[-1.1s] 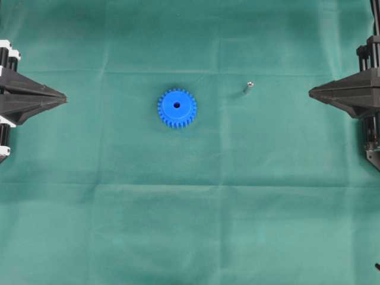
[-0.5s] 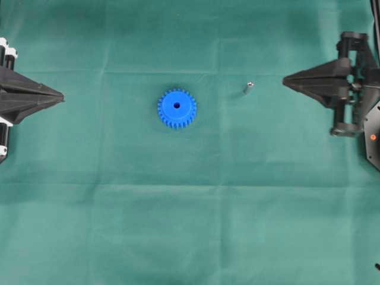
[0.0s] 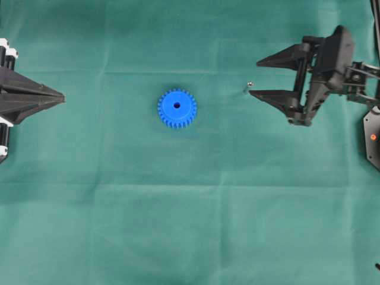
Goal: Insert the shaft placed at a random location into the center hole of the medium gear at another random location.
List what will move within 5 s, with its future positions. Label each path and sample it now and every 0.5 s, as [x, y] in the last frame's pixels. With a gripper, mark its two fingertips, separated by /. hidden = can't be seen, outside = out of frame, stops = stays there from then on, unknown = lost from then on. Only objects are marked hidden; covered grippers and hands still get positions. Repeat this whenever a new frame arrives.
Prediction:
small metal shaft: [248, 88] [248, 88] [248, 88] [248, 88] [246, 82] [246, 72] [244, 75] hidden hidden hidden hidden
robot's left gripper: [44, 85]/[44, 89] [45, 86]/[45, 90] [47, 86]/[46, 91] [47, 87]/[47, 91] [48, 87]/[47, 91] [48, 87]/[48, 92] [49, 88]/[48, 92] [50, 88]/[50, 93] stops
robot's right gripper: [247, 93]/[255, 60] [239, 94]/[248, 65] [238, 94]/[246, 70] [241, 84]/[243, 80] [238, 77]/[240, 73] [239, 68]/[240, 63] [229, 75]/[231, 70] [185, 89]/[186, 84] [161, 96]/[161, 91] [162, 98]/[163, 93] [164, 99]/[165, 94]

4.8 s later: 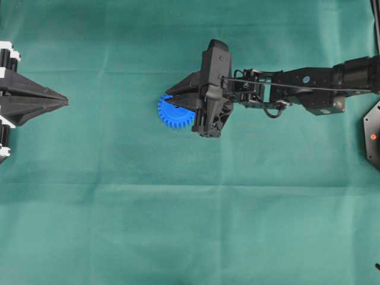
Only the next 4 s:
robot's right gripper: [164, 98]/[165, 93] [166, 102]/[166, 98] [166, 104]/[167, 99] [167, 104]/[167, 99] [165, 122]/[170, 91] [166, 118]/[171, 87] [167, 105]/[172, 70] [170, 98]/[174, 62] [184, 100]/[188, 63]

